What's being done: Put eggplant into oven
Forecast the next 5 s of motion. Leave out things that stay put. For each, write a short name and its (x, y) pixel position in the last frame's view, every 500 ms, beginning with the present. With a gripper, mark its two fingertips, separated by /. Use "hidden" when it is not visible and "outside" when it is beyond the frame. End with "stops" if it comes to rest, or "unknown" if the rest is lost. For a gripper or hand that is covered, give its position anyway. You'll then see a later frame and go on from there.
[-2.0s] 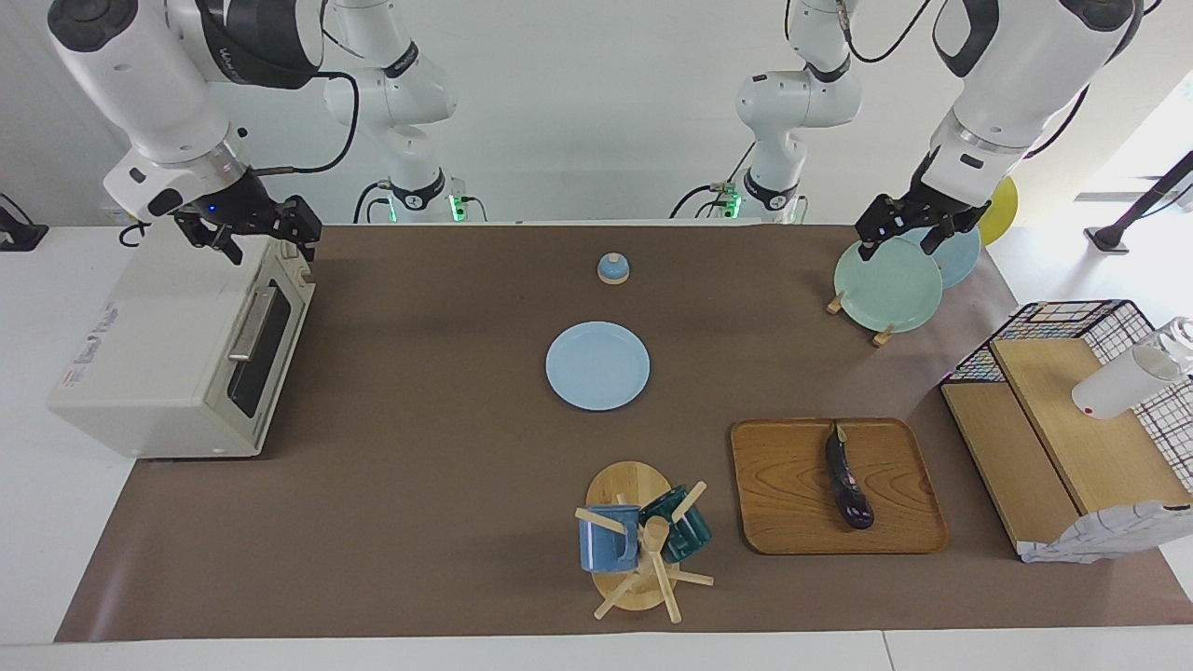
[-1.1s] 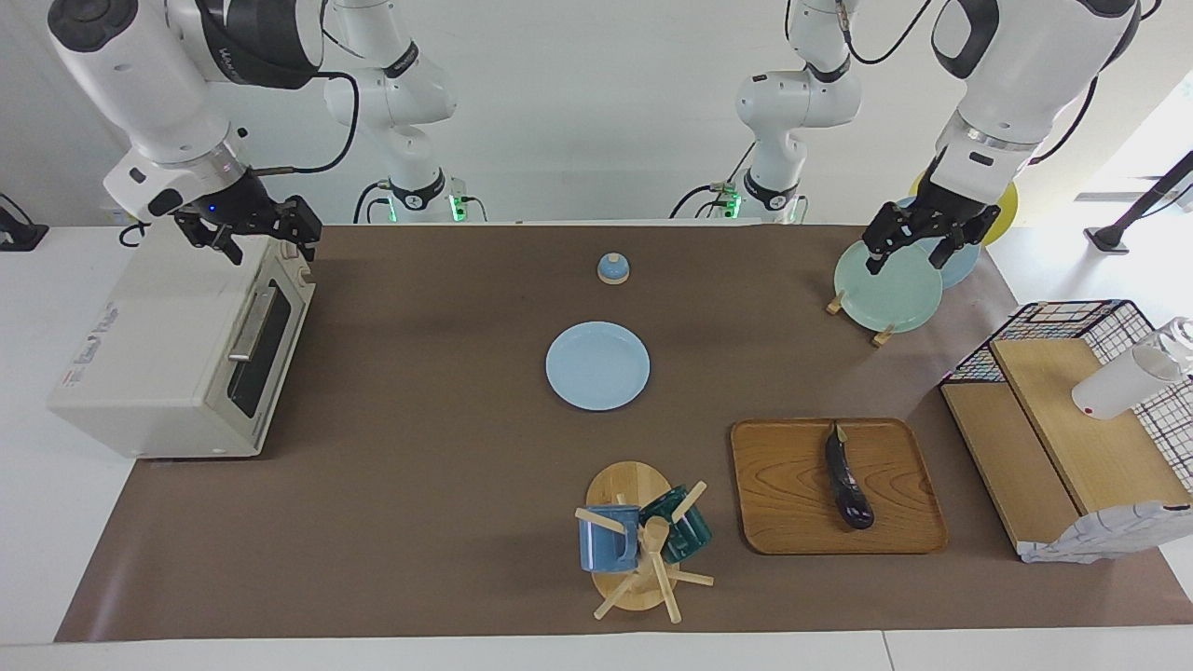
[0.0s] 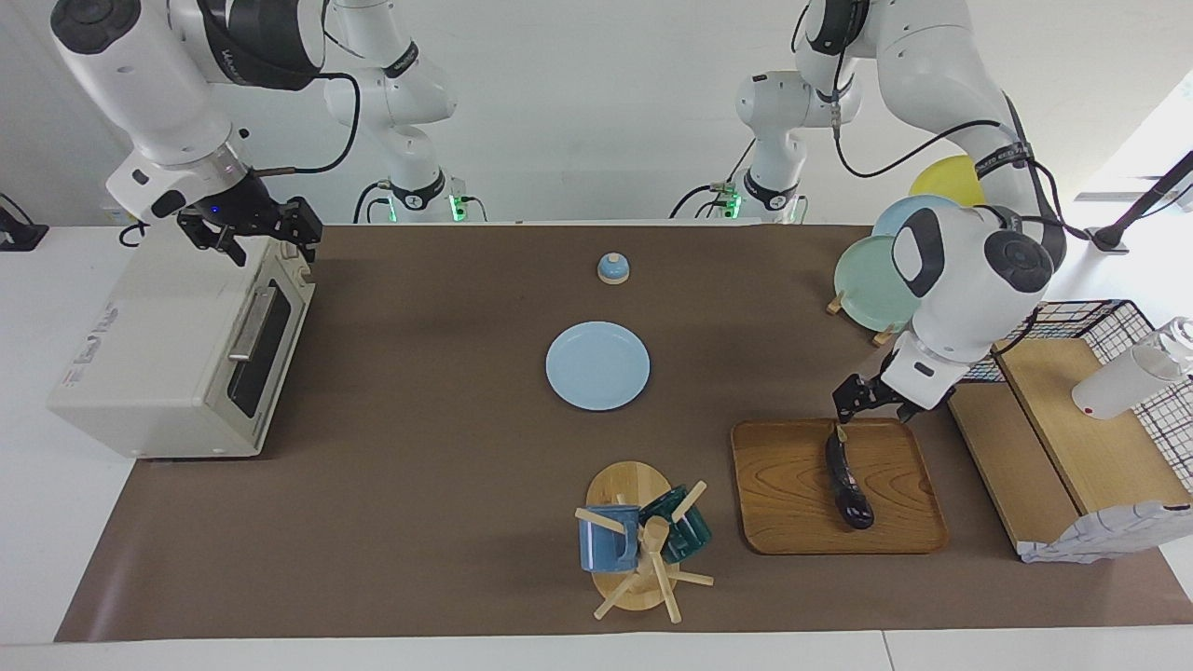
dark purple eggplant: (848, 479) (848, 479) (848, 479) (849, 475) (846, 444) (739, 372) (630, 356) (604, 363) stops
oven door with glass window: (267, 345) (267, 345) (267, 345) (267, 345) (267, 345) (267, 345) (276, 348) (299, 357) (320, 372) stops
robot's left gripper: (847, 421)/(902, 419) (822, 475)/(876, 476) (816, 475)/(868, 478) (830, 479)/(848, 480) (832, 435)/(851, 435) (716, 364)/(734, 363) (612, 355)/(629, 355) (589, 366)/(605, 367) (586, 366)/(607, 367) (594, 367)/(644, 367) (727, 357)/(781, 355)
robot's right gripper: (244, 262)/(308, 258) (284, 291)/(292, 289) (269, 298)/(269, 298) (252, 311)/(252, 311) (252, 314)/(252, 314) (253, 315)/(254, 315) (287, 321)/(288, 321) (346, 353)/(347, 353) (374, 379)/(375, 378) (380, 384)/(380, 384) (441, 380)/(443, 380)

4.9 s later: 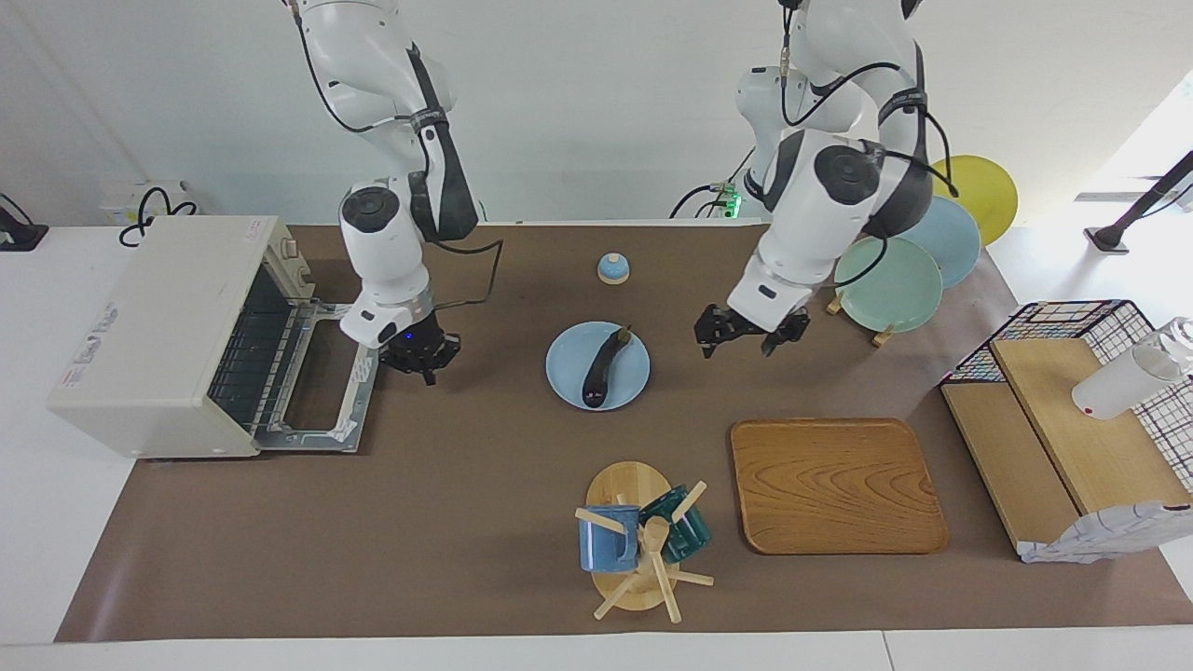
dark purple eggplant: (602, 367) (602, 367) (602, 367) (602, 367) (594, 363) (564, 354) (499, 351) (382, 356) (294, 360) (263, 361) (262, 360)
light blue plate: (598, 365) (598, 365) (598, 365) (598, 365) (594, 364) (574, 360) (514, 359) (398, 359) (309, 355) (272, 356) (263, 356)
robot's left gripper: (710, 357)/(764, 355) (832, 338)/(888, 335) (838, 275)/(896, 275) (842, 262)/(901, 263) (848, 259)/(909, 260) stops
robot's right gripper: (430, 382)/(432, 382) (522, 351)/(558, 346) (616, 354)/(669, 352) (640, 366)/(686, 362) (639, 367)/(663, 365) (631, 357)/(633, 357) (573, 353)/(574, 353) (444, 351)/(445, 351) (339, 345)/(340, 345) (317, 342)/(319, 341) (299, 346)/(319, 345)

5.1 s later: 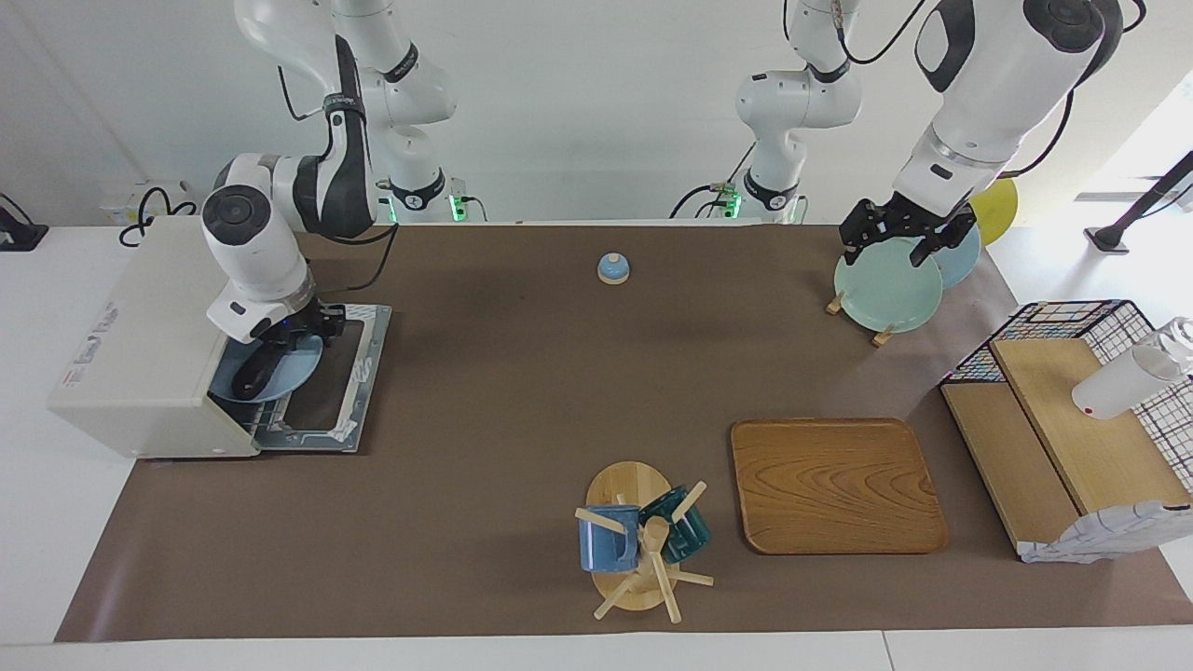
dark purple eggplant: (267, 360) (267, 360) (267, 360) (267, 360) (264, 358) (249, 358) (227, 362) hidden hidden hidden hidden
light blue plate: (265, 356) (265, 356) (265, 356) (265, 356) (263, 354) (248, 354) (223, 355) stops
oven door with glass window: (324, 376) (324, 376) (324, 376) (324, 376) (322, 374) (302, 363) (272, 347) stops
robot's right gripper: (295, 347)/(326, 344) (339, 356)/(357, 353) (398, 379)/(398, 379) (392, 378)/(393, 378) (381, 380)/(381, 380) (357, 361)/(357, 361) (266, 329)/(267, 329) (272, 307)/(285, 304) (235, 276)/(301, 264) (246, 270)/(315, 258) (236, 263)/(305, 253)

